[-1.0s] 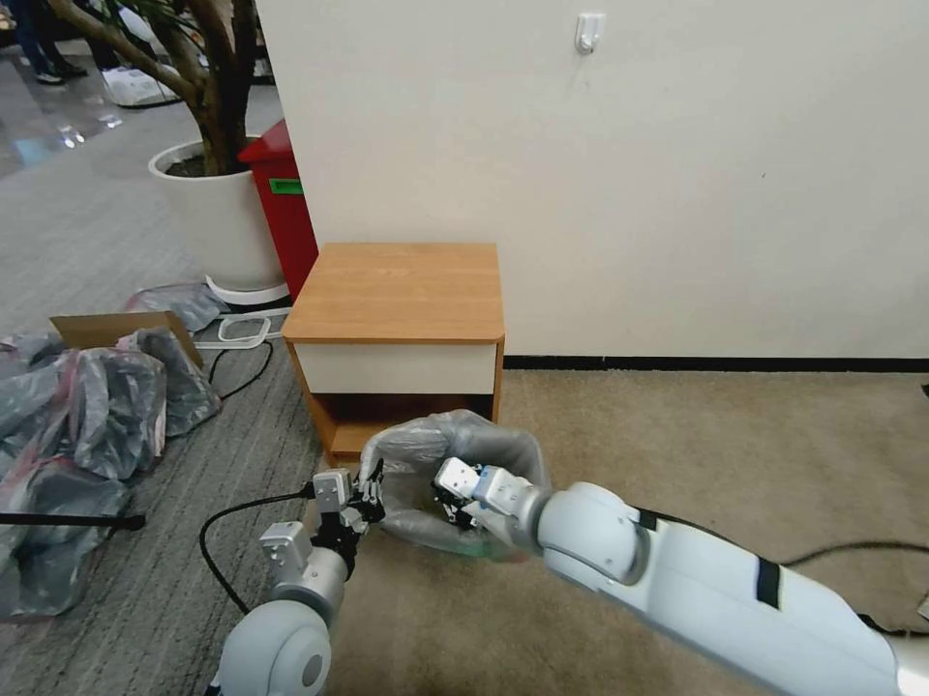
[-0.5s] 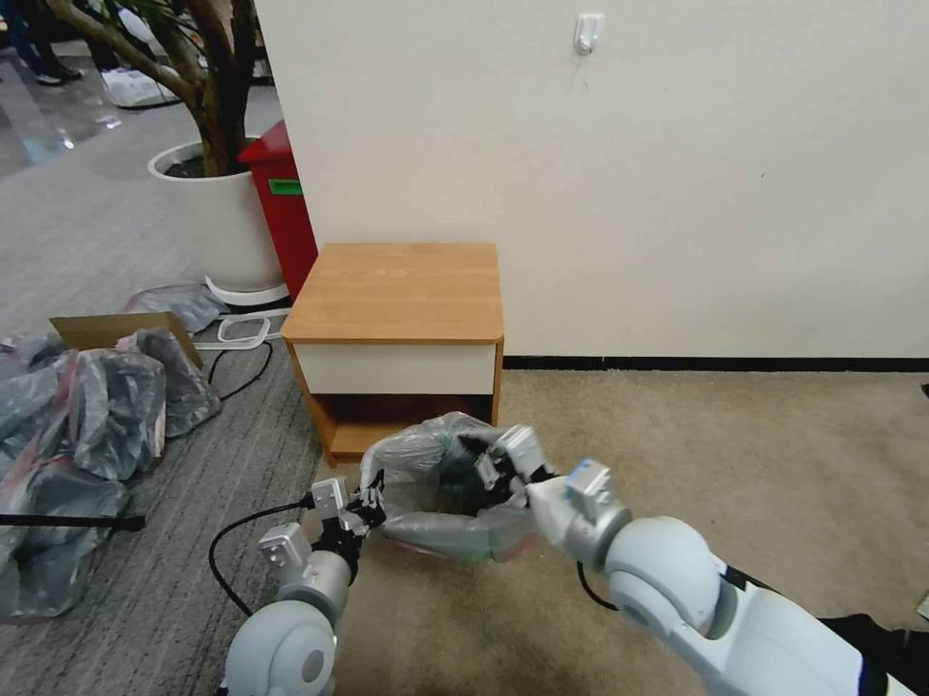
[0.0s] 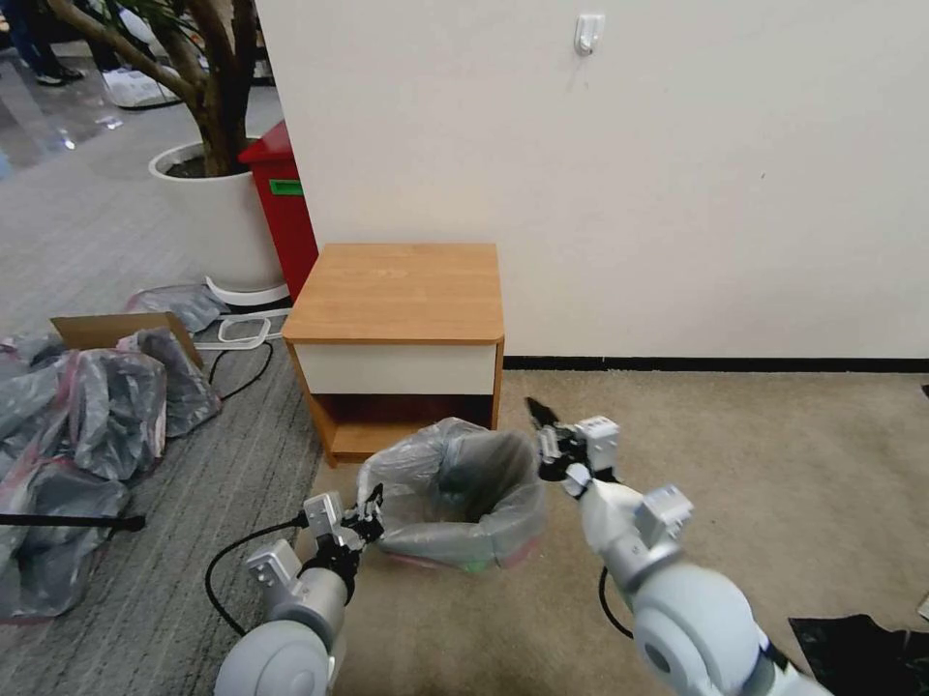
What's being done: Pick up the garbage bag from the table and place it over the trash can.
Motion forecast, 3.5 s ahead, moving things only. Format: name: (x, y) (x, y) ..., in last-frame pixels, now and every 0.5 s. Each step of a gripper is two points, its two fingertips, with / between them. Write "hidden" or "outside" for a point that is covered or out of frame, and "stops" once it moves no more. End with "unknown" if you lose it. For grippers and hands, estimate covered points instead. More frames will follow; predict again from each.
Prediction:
trash can lined with gray garbage bag: (453, 494) (463, 524) (473, 554) (476, 565) stops
robot's left gripper: (378, 485)/(382, 484) (380, 516)/(384, 514) (398, 532)/(402, 530) (396, 544)/(408, 541) (373, 546)/(418, 537) (284, 475)/(355, 473) (234, 475)/(315, 483) (203, 510)/(290, 517)
robot's right gripper: (529, 401)/(528, 401) (641, 424)/(598, 424) (671, 434)/(597, 430) (675, 436)/(601, 432) (674, 435)/(600, 431) (674, 459)/(607, 456) (696, 504)/(624, 500) (715, 515)/(636, 510)

